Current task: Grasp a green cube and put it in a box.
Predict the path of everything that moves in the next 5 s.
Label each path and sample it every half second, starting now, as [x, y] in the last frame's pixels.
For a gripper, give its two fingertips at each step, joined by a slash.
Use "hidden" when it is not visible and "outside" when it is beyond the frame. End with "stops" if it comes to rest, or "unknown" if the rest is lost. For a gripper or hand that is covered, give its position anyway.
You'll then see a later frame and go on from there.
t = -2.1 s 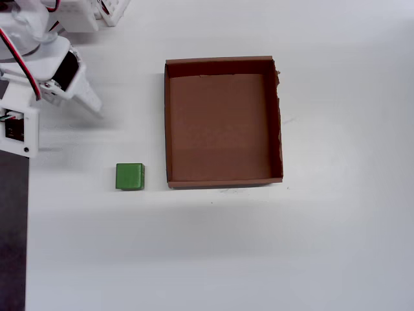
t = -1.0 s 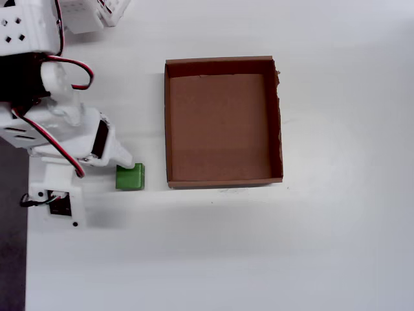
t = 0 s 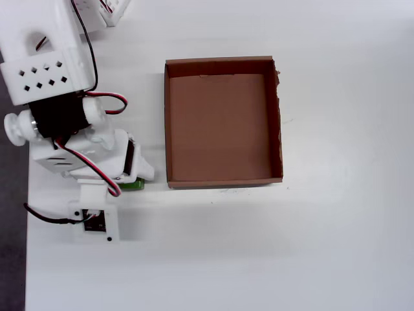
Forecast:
green cube: [130, 177] [130, 177] [130, 177] [129, 176] [136, 163] [169, 137] [208, 114] hidden hidden hidden [217, 115]
white gripper: [152, 178]/[109, 173] [150, 176]/[109, 173] [147, 175]/[111, 174] [145, 174]/[115, 173] [153, 161]/[121, 160] [188, 133]/[153, 135] [224, 111]/[192, 115] [228, 111]/[199, 113] [232, 113]/[202, 115] [229, 118]/[192, 119] [198, 128]/[161, 124]

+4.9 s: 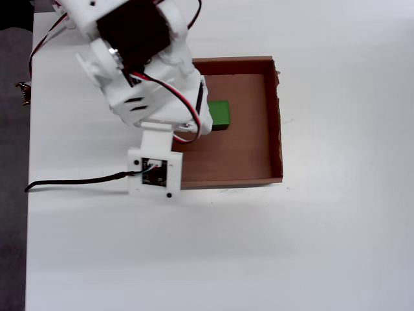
white gripper: [208, 132]/[168, 127] [158, 116]/[134, 113] [108, 101]/[99, 99] [97, 103]/[91, 101] [94, 107]/[89, 104] stops

